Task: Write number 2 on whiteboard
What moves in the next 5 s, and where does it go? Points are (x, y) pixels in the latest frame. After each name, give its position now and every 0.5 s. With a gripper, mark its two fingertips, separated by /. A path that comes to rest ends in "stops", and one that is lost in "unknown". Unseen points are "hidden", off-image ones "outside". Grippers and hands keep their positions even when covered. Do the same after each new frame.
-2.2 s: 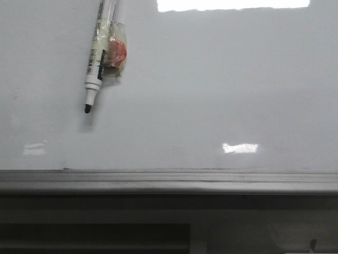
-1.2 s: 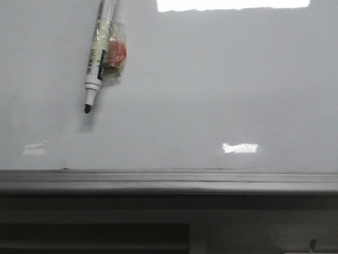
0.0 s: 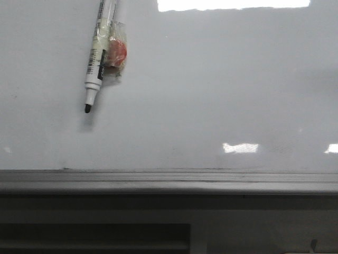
white marker with taped red magnet: (104, 49) (104, 49) (106, 42) (109, 36) (120, 40) (177, 53) (206, 46) (198, 37) (198, 14) (211, 5) (242, 4)
left black gripper: outside outside outside outside (121, 67)/(105, 61) (167, 88)/(152, 76) (196, 79)/(181, 67) (191, 47)/(173, 39) outside outside outside
right black gripper: outside outside outside outside outside (240, 0)/(245, 8) (239, 1)/(241, 10) (234, 0)/(230, 5) outside outside outside

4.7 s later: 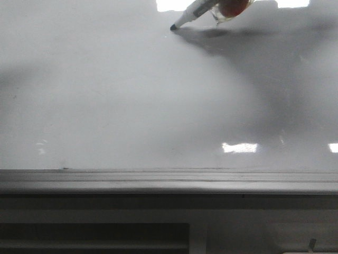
white marker with taped red magnet: (217, 7) (259, 2) (264, 71) (310, 88) (303, 29) (234, 19) (201, 19) (172, 23) (136, 29) (101, 36) (100, 38)
left black gripper: outside outside outside outside outside outside (209, 3)/(190, 0) (185, 9)/(167, 7) (147, 18)/(128, 19) (108, 26)/(90, 31) (118, 15)/(69, 29)

